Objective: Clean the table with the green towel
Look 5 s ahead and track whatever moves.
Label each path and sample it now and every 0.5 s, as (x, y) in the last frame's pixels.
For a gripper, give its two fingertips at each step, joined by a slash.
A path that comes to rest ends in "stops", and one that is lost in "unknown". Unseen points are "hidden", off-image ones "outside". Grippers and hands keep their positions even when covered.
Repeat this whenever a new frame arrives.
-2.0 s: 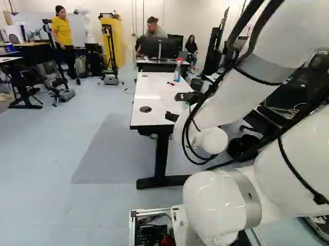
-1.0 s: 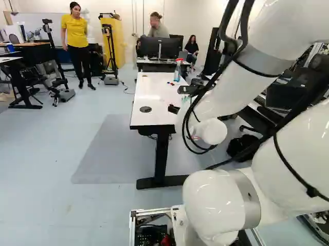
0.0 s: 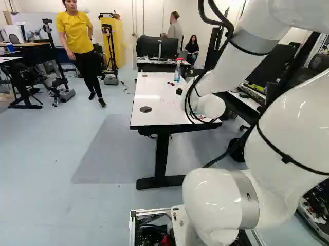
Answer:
robot's right gripper: (180, 90)/(201, 92) (183, 90)/(203, 91) (186, 92)/(205, 94) (188, 94)/(207, 96) (189, 96)/(208, 98) (189, 95)/(207, 97) (188, 94)/(206, 97) (188, 99)/(205, 101) (187, 102)/(204, 104) (192, 104)/(198, 105) (195, 103)/(196, 103)

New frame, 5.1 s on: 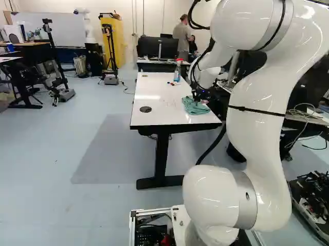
green towel: (195, 106) (190, 104) (185, 102) (182, 102) (180, 103) (177, 105) (177, 106) (178, 107) (178, 108) (175, 106) (172, 104)
robot's right gripper: (195, 102)/(196, 102) (192, 97)/(192, 97) (186, 93)/(186, 93) (180, 94)/(180, 94) (178, 94)/(178, 94) (177, 99)/(178, 99) (177, 102)/(177, 102) (177, 104)/(178, 104) (177, 106)/(178, 106) (176, 105)/(177, 105) (172, 101)/(173, 101)

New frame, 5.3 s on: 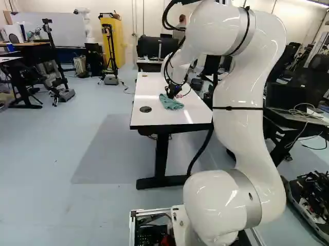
green towel: (170, 103) (166, 103) (164, 104) (169, 107) (175, 108) (179, 106) (178, 104) (174, 102) (168, 101) (162, 100) (160, 103)
robot's right gripper: (169, 100)/(170, 100) (164, 99)/(164, 99) (163, 102)/(163, 102) (168, 105)/(168, 105) (174, 105)/(175, 105) (179, 104)/(180, 104) (179, 101)/(179, 101) (173, 99)/(174, 99) (167, 97)/(167, 97) (161, 98)/(161, 98) (159, 100)/(160, 100)

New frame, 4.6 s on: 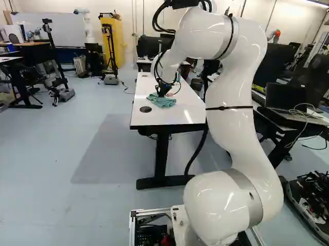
green towel: (161, 100) (160, 104) (163, 107) (169, 109) (175, 111) (179, 111) (180, 108) (179, 105) (178, 103) (176, 100) (175, 99)
robot's right gripper: (160, 98)/(160, 98) (159, 101)/(160, 101) (162, 104)/(163, 104) (168, 103)/(169, 103) (175, 105)/(175, 105) (179, 107)/(180, 107) (180, 103)/(181, 103) (181, 96)/(181, 97) (179, 93)/(180, 94) (177, 92)/(177, 92) (173, 94)/(174, 94)

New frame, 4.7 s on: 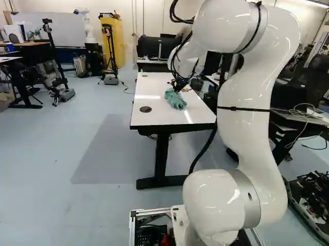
green towel: (175, 99) (175, 100) (174, 100) (173, 101) (173, 103) (172, 106) (174, 109) (178, 108) (179, 105) (176, 102) (172, 102)
robot's right gripper: (175, 93)/(176, 93) (173, 95)/(173, 95) (173, 96)/(173, 96) (173, 98)/(173, 98) (172, 100)/(173, 100) (171, 103)/(171, 103) (173, 105)/(174, 105) (179, 105)/(180, 105) (179, 102)/(180, 102) (175, 99)/(176, 99) (170, 98)/(170, 98)

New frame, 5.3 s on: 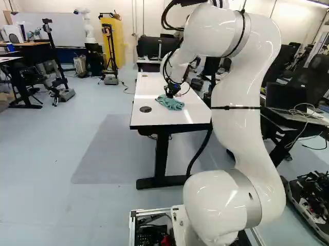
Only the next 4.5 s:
green towel: (170, 103) (171, 106) (174, 107) (177, 106) (177, 105) (176, 107) (173, 108) (167, 109) (160, 109) (153, 109)
robot's right gripper: (168, 100)/(169, 100) (169, 103)/(170, 103) (174, 104)/(175, 104) (177, 100)/(178, 100) (177, 98)/(178, 98) (177, 100)/(177, 100) (173, 101)/(174, 101) (166, 101)/(167, 101) (159, 101)/(159, 101) (151, 102)/(152, 102)

